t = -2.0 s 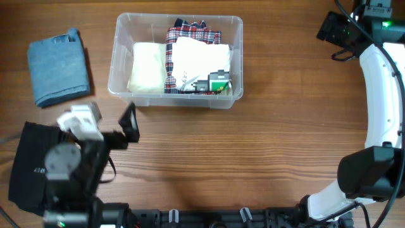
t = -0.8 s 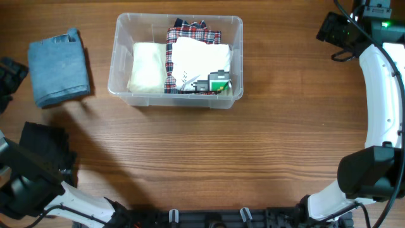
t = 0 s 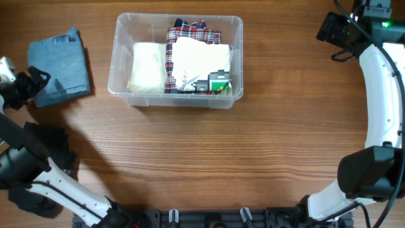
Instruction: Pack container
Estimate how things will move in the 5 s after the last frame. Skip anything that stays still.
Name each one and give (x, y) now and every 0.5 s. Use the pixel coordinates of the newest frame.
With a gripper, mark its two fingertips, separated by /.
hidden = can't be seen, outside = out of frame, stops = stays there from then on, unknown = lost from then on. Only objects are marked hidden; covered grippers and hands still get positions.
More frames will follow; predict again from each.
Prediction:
folded blue jeans: (59, 68) (62, 66) (71, 56) (81, 43) (97, 22) (114, 1) (171, 14) (149, 24) (148, 35) (143, 44) (139, 53)
robot's left gripper: (31, 91)/(50, 75) (46, 90)/(63, 76) (67, 81)/(73, 75) (47, 77)/(47, 76) (31, 45)/(31, 44) outside (145, 5)/(145, 5) (137, 28)/(137, 28) (138, 49)/(139, 49) (135, 68)/(136, 68) (117, 71)/(136, 62)

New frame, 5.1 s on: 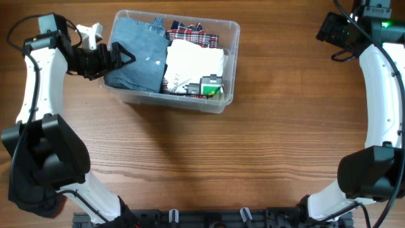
robot's left gripper: (114, 68)/(135, 59) (112, 40)/(118, 39) (137, 41)/(139, 41) (139, 55)/(140, 55) (137, 45)/(137, 45) (126, 64)/(126, 64) (133, 59)/(133, 59) (64, 90)/(87, 66) (67, 170)/(67, 141) (48, 193)/(34, 164) (60, 204)/(44, 178)

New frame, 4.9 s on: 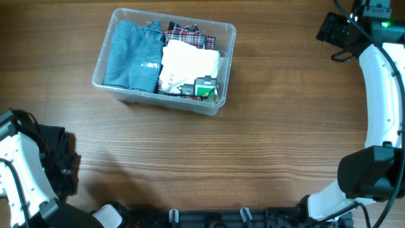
folded black garment: (42, 168) (42, 168) (42, 168) (41, 165) (39, 143) (39, 81) (121, 25) (146, 44) (150, 49) stops
robot's left gripper: (58, 202)/(43, 175) (49, 189)/(39, 159) (67, 193)/(57, 164) (60, 180)/(57, 170) (57, 160)/(57, 160) (44, 113)/(44, 113) (124, 46)/(124, 46) (132, 70)/(142, 64) (114, 59)/(128, 53) (143, 41)/(143, 41) (161, 44)/(161, 44)

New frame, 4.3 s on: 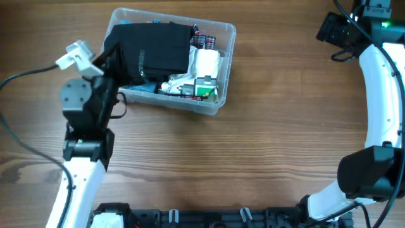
robot's left gripper: (117, 44)/(117, 44) (154, 18)/(154, 18) (162, 47)/(162, 47) (140, 48)/(142, 47) (142, 43)/(142, 43) (183, 55)/(186, 54) (104, 42)/(133, 27) (30, 72)/(53, 46) stops
robot's right gripper: (327, 30)/(361, 43) (327, 31)/(361, 43) (327, 31)/(361, 43) (327, 31)/(361, 43) (327, 31)/(361, 43) (327, 31)/(361, 43) (327, 31)/(361, 43) (327, 31)/(361, 43) (327, 31)/(361, 43) (219, 46)/(260, 38) (263, 79)/(299, 77)

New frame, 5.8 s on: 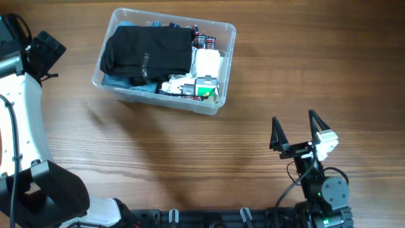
robot's left gripper: (30, 72)/(53, 46) (30, 72)/(53, 46) (30, 72)/(53, 46) (30, 72)/(53, 46) (9, 58)/(38, 27) (80, 127)/(110, 110) (99, 119)/(127, 112) (105, 123)/(135, 119) stops
robot's right gripper: (275, 118)/(309, 111) (285, 117)/(320, 114) stops

